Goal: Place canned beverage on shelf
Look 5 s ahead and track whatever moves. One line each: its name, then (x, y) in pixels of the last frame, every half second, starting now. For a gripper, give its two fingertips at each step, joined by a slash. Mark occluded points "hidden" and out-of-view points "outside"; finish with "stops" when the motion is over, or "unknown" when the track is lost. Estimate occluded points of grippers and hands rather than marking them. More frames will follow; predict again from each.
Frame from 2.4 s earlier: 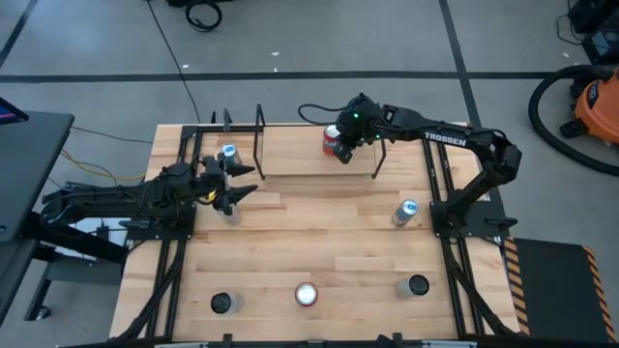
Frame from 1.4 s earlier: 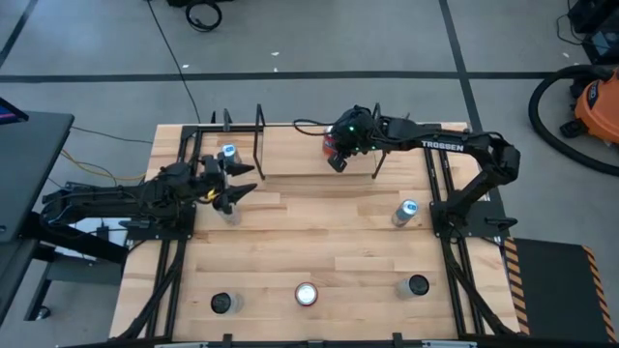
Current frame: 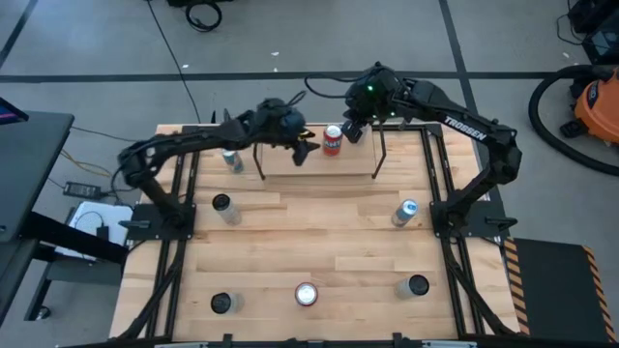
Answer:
robot's left gripper: (316, 137)/(321, 147) (332, 145)/(335, 154) (331, 147)/(335, 155) (332, 143)/(336, 151) (331, 140)/(336, 148) (331, 143)/(335, 151) (316, 138)/(319, 148) (291, 143)/(294, 154) (281, 162)/(283, 174) (272, 181)/(273, 194) (251, 195)/(252, 209)
robot's right gripper: (344, 116)/(344, 116) (346, 114)/(346, 114) (346, 115)/(346, 114) (346, 115)/(346, 114) (346, 115)/(346, 115) (349, 119)/(349, 118) (345, 126)/(345, 126) (340, 146)/(341, 142) (337, 175)/(338, 167) (339, 204)/(340, 197) (339, 216)/(341, 209)

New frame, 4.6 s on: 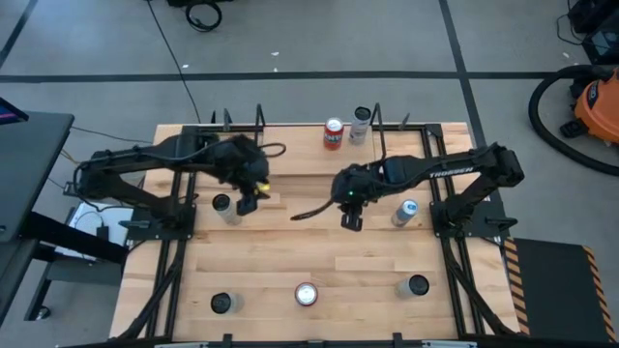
robot's left gripper: (268, 184)/(269, 198) (248, 196)/(250, 209) (252, 192)/(253, 206) (260, 187)/(260, 201) (261, 184)/(261, 198) (260, 172)/(262, 187) (259, 167)/(262, 190) (257, 156)/(262, 183) (256, 154)/(262, 181) (241, 141)/(254, 164) (224, 123)/(241, 143)
robot's right gripper: (339, 208)/(340, 201) (338, 217)/(340, 209) (335, 221)/(336, 212) (334, 221)/(336, 213) stops

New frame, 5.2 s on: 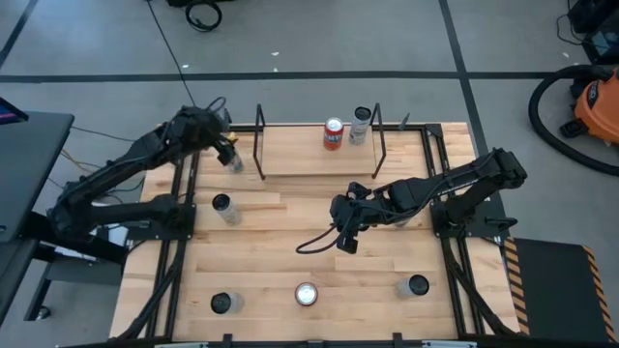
slim blue and silver can: (232, 159) (232, 159) (232, 159) (232, 159) (232, 159) (232, 159) (232, 159) (232, 159) (233, 159) (235, 158) (233, 140)
robot's left gripper: (221, 120)/(238, 139) (218, 123)/(235, 139) (222, 122)/(239, 136) (224, 135)/(240, 147) (220, 143)/(237, 154) (223, 147)/(240, 158) (224, 149)/(240, 159) (226, 151)/(237, 158) (228, 152)/(237, 159) (228, 151)/(238, 158) (225, 131)/(235, 137)

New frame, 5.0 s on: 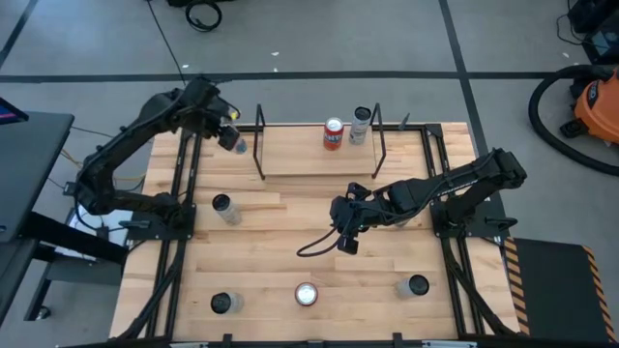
slim blue and silver can: (233, 140) (242, 114) (267, 111) (288, 120) (296, 129) (299, 136) stops
robot's left gripper: (225, 131)/(235, 137) (225, 104)/(236, 112) (257, 105)/(267, 113) (280, 110)/(289, 120) (290, 120)/(298, 129) (291, 128)/(299, 137) (291, 130)/(299, 139) (291, 130)/(299, 139) (292, 131)/(301, 142) (294, 129)/(303, 140) (289, 118)/(297, 130)

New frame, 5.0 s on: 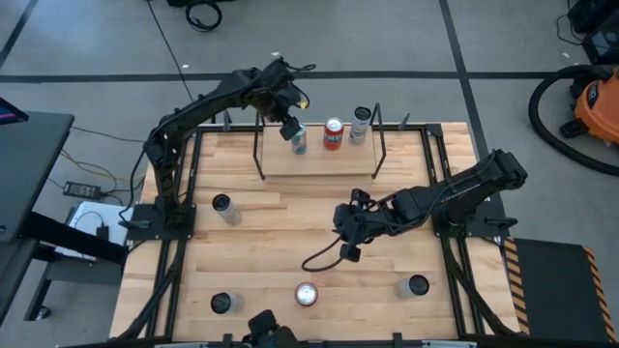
robot's left gripper: (289, 118)/(297, 130) (278, 124)/(286, 137) (279, 135)/(285, 145) (282, 131)/(289, 140) (286, 130)/(293, 139) (283, 130)/(290, 140) (272, 125)/(279, 135) (264, 133)/(271, 144) (266, 152)/(270, 165) (237, 154)/(241, 168) (222, 155)/(225, 170)

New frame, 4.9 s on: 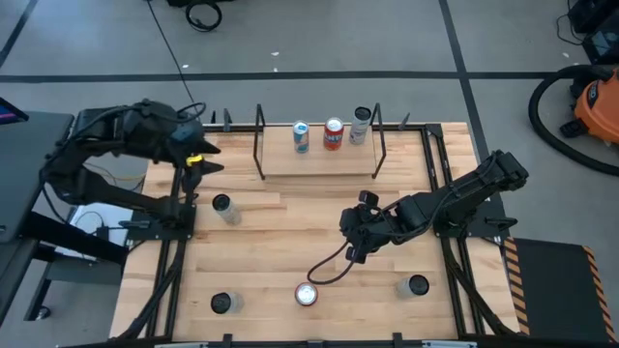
robot's left gripper: (221, 153)/(225, 168) (224, 153)/(228, 168) (235, 141)/(238, 157) (237, 137)/(238, 156) (248, 139)/(249, 158) (246, 142)/(247, 161) (245, 141)/(247, 163) (248, 136)/(250, 163) (254, 127)/(258, 154) (258, 119)/(263, 146) (247, 139)/(252, 163)

